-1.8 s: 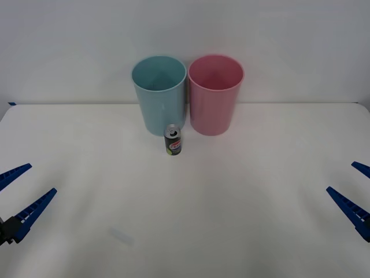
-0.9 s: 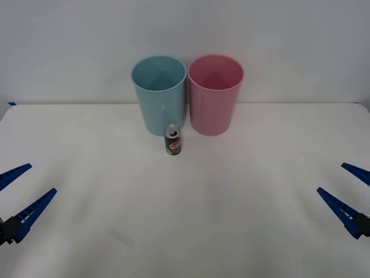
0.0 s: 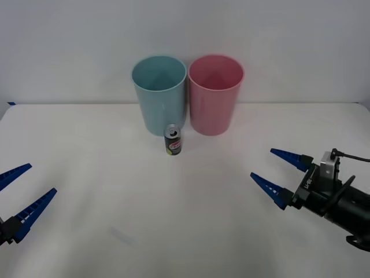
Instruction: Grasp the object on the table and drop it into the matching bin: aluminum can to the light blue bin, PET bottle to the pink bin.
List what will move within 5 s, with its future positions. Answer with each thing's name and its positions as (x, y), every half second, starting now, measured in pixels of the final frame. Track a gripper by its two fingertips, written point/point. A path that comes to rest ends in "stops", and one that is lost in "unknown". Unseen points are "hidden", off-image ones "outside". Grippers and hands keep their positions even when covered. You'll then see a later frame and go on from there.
robot's right gripper: (256, 175)/(273, 153) (227, 164)/(247, 145) (198, 154)/(220, 137) (180, 150)/(203, 134) (172, 143)/(197, 129) (176, 142)/(201, 128) (165, 145)/(190, 130) (167, 141)/(193, 128) (162, 143)/(187, 128) (160, 142)/(185, 124) (160, 141)/(185, 124)

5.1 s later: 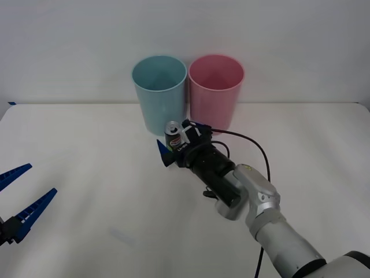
black Pepsi can: (173, 136) (173, 136) (168, 137) (162, 138) (166, 140) (178, 127) (190, 114) (192, 81) (186, 50) (170, 38) (167, 55)
robot's right gripper: (159, 141)/(185, 124) (160, 139)/(181, 125) (169, 133)/(171, 131) (162, 134)/(164, 133) (160, 131)/(162, 130) (172, 125)/(174, 124) (184, 102)/(186, 101) (189, 67)/(191, 67) (181, 34)/(184, 33) (163, 21)/(166, 21) (155, 21)/(158, 21)

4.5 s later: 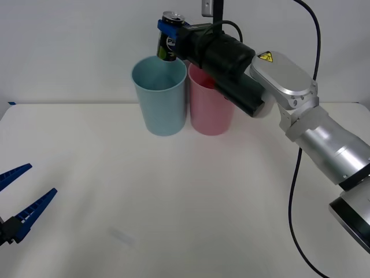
black Pepsi can: (171, 37) (167, 54) (164, 71) (162, 85) hidden hidden hidden hidden hidden hidden hidden
robot's right gripper: (165, 22)/(167, 22) (156, 21)/(158, 21) (144, 23)/(168, 21) (145, 31)/(177, 27) (169, 59)/(199, 49) (205, 91)/(233, 75) (240, 124)/(265, 100) (275, 161)/(301, 133) (307, 188)/(334, 159) (316, 203)/(342, 174) (321, 214)/(347, 183)

